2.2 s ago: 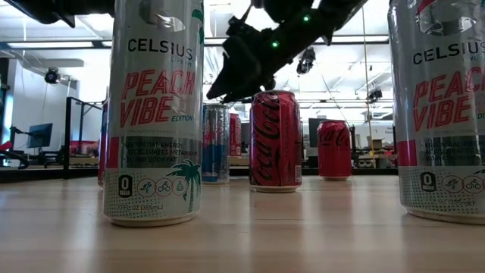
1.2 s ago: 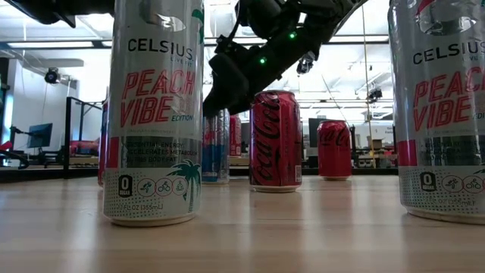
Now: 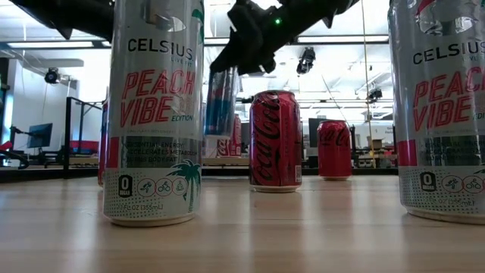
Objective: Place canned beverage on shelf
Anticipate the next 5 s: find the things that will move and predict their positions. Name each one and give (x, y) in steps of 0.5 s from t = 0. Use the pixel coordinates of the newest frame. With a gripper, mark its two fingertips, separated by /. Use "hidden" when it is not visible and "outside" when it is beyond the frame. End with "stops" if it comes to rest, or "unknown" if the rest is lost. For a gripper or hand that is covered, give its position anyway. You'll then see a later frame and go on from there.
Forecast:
blue and silver Red Bull can: (221, 101) (219, 87) (217, 81) (212, 89) (204, 105) (198, 111) hidden hidden hidden hidden hidden
robot's left gripper: (194, 56)/(196, 49) (216, 81)/(219, 73) (228, 85)/(233, 83) (226, 88)/(230, 87) (209, 111)/(216, 110) (201, 115)/(209, 115) (186, 118)/(194, 118) (173, 123)/(181, 123) (169, 127)/(178, 127) (168, 128)/(177, 127) (165, 129)/(175, 128)
robot's right gripper: (215, 69)/(223, 75) (217, 54)/(224, 60) (214, 48)/(221, 54) (212, 43)/(222, 52) (211, 38)/(221, 47) stops

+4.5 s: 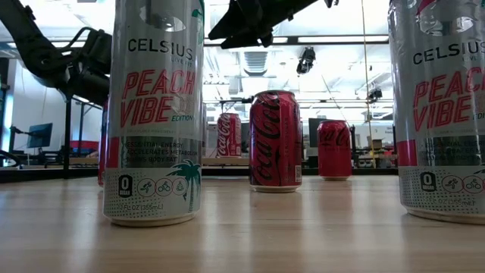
robot's left gripper: (168, 128)/(177, 127) (165, 129)/(175, 128) (163, 132)/(173, 132) (162, 133)/(172, 133) (159, 132)/(172, 132) (160, 119)/(173, 117) (158, 99)/(171, 95) (167, 68)/(178, 63) (162, 63)/(164, 60) (154, 94)/(154, 94) (152, 111)/(152, 111)
robot's right gripper: (211, 38)/(221, 47) (211, 38)/(221, 47) (211, 38)/(221, 47) (211, 38)/(221, 47) (211, 38)/(221, 47) (211, 38)/(221, 47) (211, 38)/(221, 47) (213, 30)/(223, 40) (218, 24)/(227, 34) stops

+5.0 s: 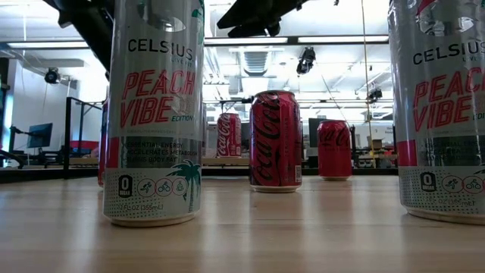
robot's left gripper: (152, 111)/(152, 111) (154, 115)/(154, 115) (159, 114)/(159, 114) (162, 122)/(162, 122) (164, 119)/(164, 119) (153, 122)/(153, 122) (155, 131)/(155, 131) (157, 129)/(157, 129) (172, 120)/(172, 120) (169, 122)/(169, 122) (165, 125)/(165, 125)

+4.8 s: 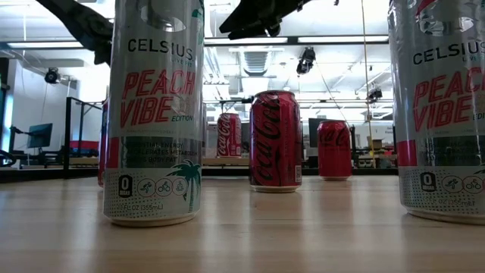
robot's left gripper: (166, 125)/(166, 125) (166, 123)/(166, 123) (174, 87)/(174, 87) (188, 35)/(188, 35) (189, 22)/(189, 22) (189, 22)/(189, 22) stops
robot's right gripper: (222, 31)/(229, 38) (222, 31)/(229, 38) (221, 28)/(228, 36) (229, 16)/(237, 30) (256, 33)/(265, 51) (315, 77)/(324, 83) (322, 92)/(332, 94) (320, 93)/(335, 96) (314, 93)/(331, 96) (315, 93)/(333, 97) (318, 98)/(336, 102)

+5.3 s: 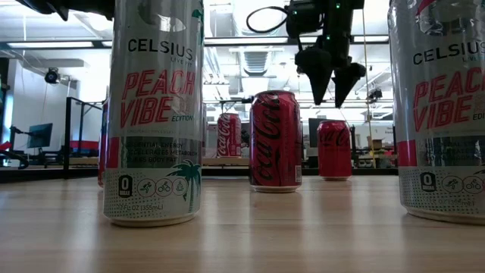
red Coca-Cola can: (334, 150) (334, 150) (334, 150) (335, 150) (330, 143) (316, 107) (290, 65) (257, 55) (255, 58) (252, 58) (247, 53)
robot's left gripper: (190, 18)/(190, 18) (190, 18)/(190, 18) (190, 18)/(190, 18) (190, 18)/(190, 18) (190, 18)/(190, 18) (191, 20)/(191, 20) (208, 38)/(212, 29) (230, 45)/(238, 36) (243, 58)/(253, 53) (243, 64)/(254, 56) (243, 62)/(254, 58)
robot's right gripper: (320, 104)/(338, 107) (319, 109)/(337, 111) (322, 124)/(341, 125) (324, 139)/(343, 139) (329, 145)/(344, 144) (310, 101)/(324, 106) (287, 35)/(298, 50) (257, 43)/(269, 58) (253, 47)/(264, 61) (251, 44)/(262, 59) (247, 40)/(258, 55)

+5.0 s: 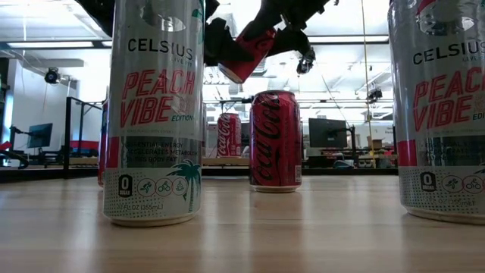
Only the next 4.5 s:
robot's left gripper: (243, 62)/(254, 58) (240, 63)/(249, 59) (205, 22)/(208, 7) (181, 14)/outside (181, 15)/outside (182, 23)/(183, 5) (182, 21)/(183, 3) (183, 23)/(185, 4) (176, 17)/outside outside
robot's right gripper: (247, 40)/(258, 55) (245, 26)/(258, 46) outside/(238, 3) outside/(199, 6) outside/(183, 5) outside outside/(179, 4) outside/(176, 4) outside/(181, 1) (168, 26)/(179, 40)

